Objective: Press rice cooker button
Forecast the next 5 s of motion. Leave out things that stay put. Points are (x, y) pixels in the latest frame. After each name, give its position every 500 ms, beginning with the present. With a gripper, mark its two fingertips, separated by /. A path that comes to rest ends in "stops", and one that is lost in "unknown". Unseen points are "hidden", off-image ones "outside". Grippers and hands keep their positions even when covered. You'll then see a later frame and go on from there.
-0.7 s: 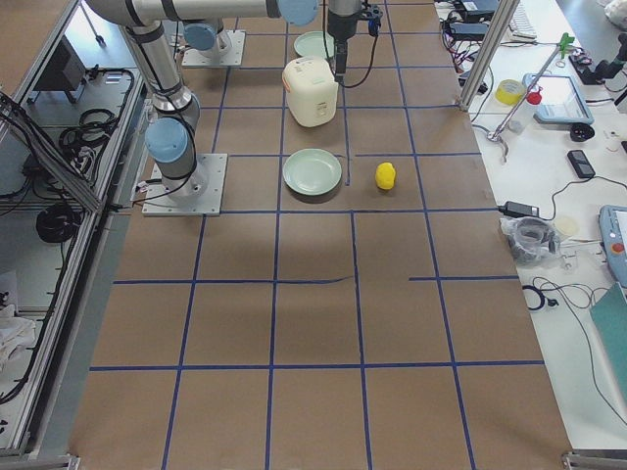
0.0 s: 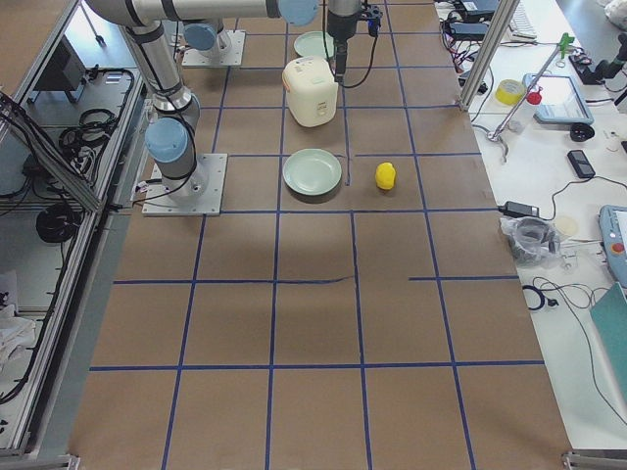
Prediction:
black robot gripper: (338, 81)/(341, 81) (338, 81)/(341, 81) (337, 80)/(340, 80) (333, 73)/(336, 73) (329, 66)/(332, 66) (326, 64)/(329, 64) (324, 69)/(327, 69) (322, 74)/(325, 74) (321, 77)/(324, 77) stops

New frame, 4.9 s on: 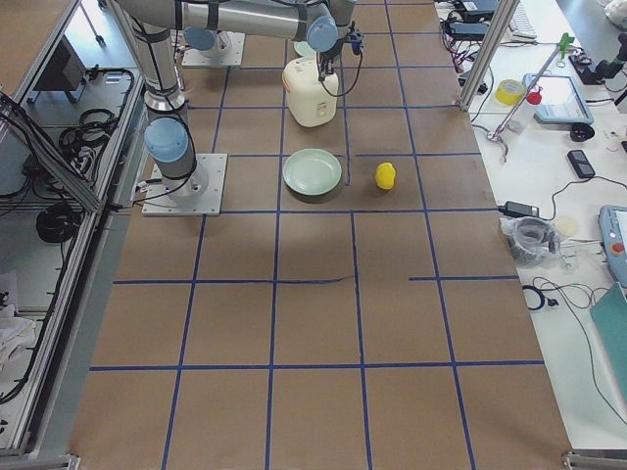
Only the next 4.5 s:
cream rice cooker lid: (309, 71) (309, 71) (309, 71) (309, 71) (307, 65) (305, 54) (303, 42) stops
black robot gripper: (320, 80)/(323, 80) (320, 81)/(323, 81) (319, 81)/(322, 81) (319, 81)/(322, 81) (325, 78)/(328, 78) (336, 72)/(339, 72) (347, 66)/(350, 66) (353, 71)/(356, 71) stops

